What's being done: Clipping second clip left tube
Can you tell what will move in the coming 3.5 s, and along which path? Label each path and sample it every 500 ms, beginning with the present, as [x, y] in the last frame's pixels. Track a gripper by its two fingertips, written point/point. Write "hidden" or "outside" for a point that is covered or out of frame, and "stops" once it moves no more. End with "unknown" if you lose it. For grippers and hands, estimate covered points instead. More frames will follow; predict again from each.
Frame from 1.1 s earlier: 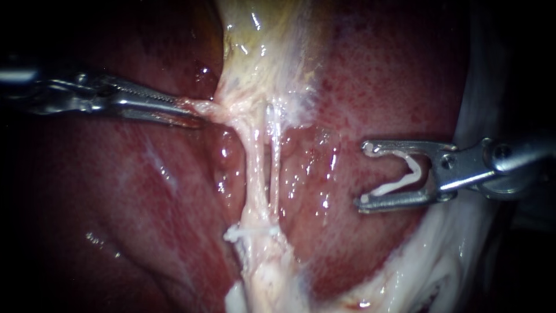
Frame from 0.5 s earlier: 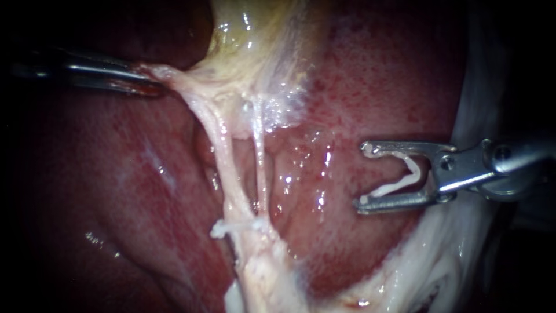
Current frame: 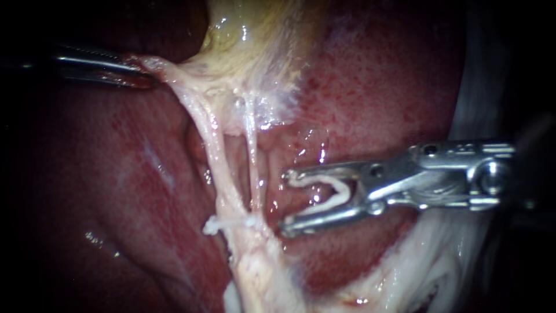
white surgical clip: [321, 197] [281, 201] [258, 202] [232, 209] [221, 230] [221, 234] stops
right gripper: [286, 177]/[281, 228] [255, 185]/[245, 228] [235, 188]/[224, 227] [207, 196]/[198, 234] [190, 219]/[188, 257] [189, 224]/[188, 262] [186, 231]/[186, 254] [184, 236]/[185, 249]

